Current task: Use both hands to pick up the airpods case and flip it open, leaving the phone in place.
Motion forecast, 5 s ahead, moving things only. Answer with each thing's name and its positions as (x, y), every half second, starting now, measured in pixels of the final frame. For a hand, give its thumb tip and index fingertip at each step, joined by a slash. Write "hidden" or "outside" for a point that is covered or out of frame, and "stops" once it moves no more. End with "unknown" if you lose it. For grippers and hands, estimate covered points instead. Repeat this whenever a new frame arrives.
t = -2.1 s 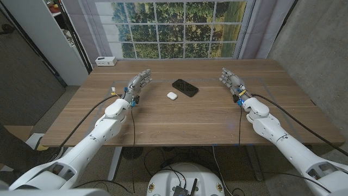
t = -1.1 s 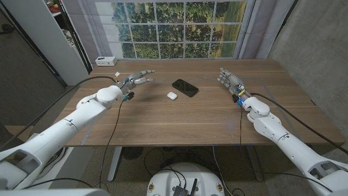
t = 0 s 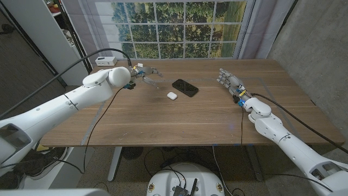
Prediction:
white airpods case: (172, 96) (172, 96) (172, 96) (172, 96) (172, 96) (172, 96) (173, 96) (173, 96) (174, 95) (175, 87) (176, 79)
left robot hand: (158, 88)/(162, 76) (161, 89)/(167, 78) (164, 91)/(169, 80) (166, 93)/(170, 82) (166, 94)/(172, 85) (168, 95)/(175, 89) (170, 97)/(176, 91) (171, 98)/(176, 92) (171, 98)/(177, 91) (172, 90)/(178, 84) (173, 82)/(179, 76)
right robot hand: (220, 73)/(220, 69) (221, 73)/(221, 69) (223, 74)/(223, 70) (224, 75)/(225, 71) (226, 76)/(226, 71) (227, 76)/(228, 72) (229, 77)/(229, 73) (230, 77)/(230, 73) (230, 78)/(231, 74) (227, 78)/(225, 76) (222, 79)/(218, 79)

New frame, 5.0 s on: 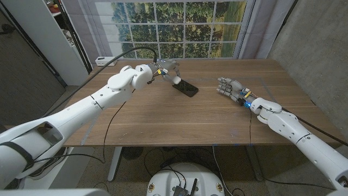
white airpods case: (176, 79) (179, 73) (183, 70) (185, 69) (187, 69) (189, 70) (190, 70) (190, 70) (191, 70) stops
left robot hand: (173, 82)/(179, 76) (176, 76)/(182, 70) (179, 73)/(185, 66) (182, 72)/(189, 65) (184, 72)/(190, 65) (185, 73)/(192, 66) (186, 73)/(192, 66) (186, 73)/(192, 66) (187, 73)/(193, 66) stops
right robot hand: (222, 79)/(218, 79) (215, 76)/(211, 78) (209, 74)/(205, 77) (204, 71)/(200, 75) (200, 71)/(196, 74) (197, 70)/(193, 74) (194, 68)/(190, 73) stops

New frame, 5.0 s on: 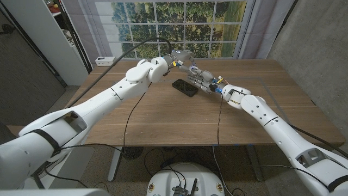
left robot hand: (189, 72)/(194, 65) (190, 69)/(192, 64) (192, 68)/(193, 63) (194, 66)/(194, 62) (194, 66)/(194, 62) (195, 66)/(194, 60) (196, 65)/(195, 58) (197, 65)/(195, 57) (196, 64)/(193, 56) (196, 62)/(193, 55) (196, 58)/(191, 52)

